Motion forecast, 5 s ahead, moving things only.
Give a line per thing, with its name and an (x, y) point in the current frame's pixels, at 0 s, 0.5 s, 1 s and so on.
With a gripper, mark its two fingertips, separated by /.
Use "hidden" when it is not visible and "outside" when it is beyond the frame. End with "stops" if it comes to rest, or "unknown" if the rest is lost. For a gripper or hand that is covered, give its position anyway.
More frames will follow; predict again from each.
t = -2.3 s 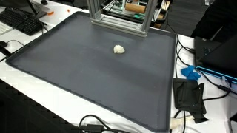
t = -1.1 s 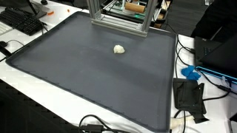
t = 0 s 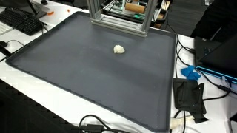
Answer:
wooden dough roller: (135, 7) (135, 7) (135, 7) (135, 7) (135, 7) (135, 6) (135, 6) (136, 8) (136, 11) (137, 15) (131, 24)

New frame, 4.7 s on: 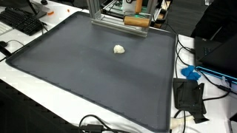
wooden dough roller: (137, 16) (128, 28) (119, 40) (118, 42) (118, 43) (119, 42) (119, 41) (120, 40) (121, 39) (121, 39) (120, 41)

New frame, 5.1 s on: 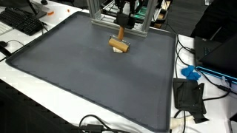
wooden dough roller: (120, 41) (120, 41) (121, 39) (123, 38) (124, 38) (124, 39) (125, 42) (126, 46) (126, 47) (127, 42) (127, 39)
black robot gripper: (119, 23)/(127, 25) (119, 23)/(128, 25) (121, 21)/(129, 24) (122, 21)/(131, 23) (122, 21)/(131, 23) (122, 23)/(131, 25) (122, 25)/(131, 26) (123, 28)/(132, 28) (123, 28)/(133, 29) (124, 25)/(133, 25) (124, 23)/(134, 23)

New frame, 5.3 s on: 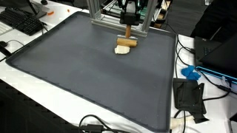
wooden dough roller: (127, 38) (127, 39) (125, 41) (120, 43) (116, 46) (115, 46) (117, 44) (121, 41) (125, 38) stops
black robot gripper: (125, 22)/(134, 23) (125, 22)/(134, 25) (124, 24)/(132, 26) (120, 25)/(129, 28) (116, 27)/(124, 30) (115, 27)/(123, 30) (116, 26)/(124, 29) (121, 23)/(129, 26) (125, 21)/(133, 24) stops

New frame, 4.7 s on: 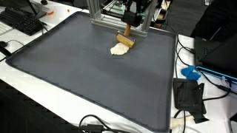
wooden dough roller: (126, 38) (125, 37) (123, 35) (121, 32) (121, 27) (122, 16) (127, 9) (130, 8) (132, 7) (135, 6) (135, 6)
black robot gripper: (126, 21)/(134, 24) (125, 20)/(133, 23) (123, 19)/(131, 22) (121, 15)/(129, 18) (120, 8)/(129, 11) outside outside outside outside outside outside

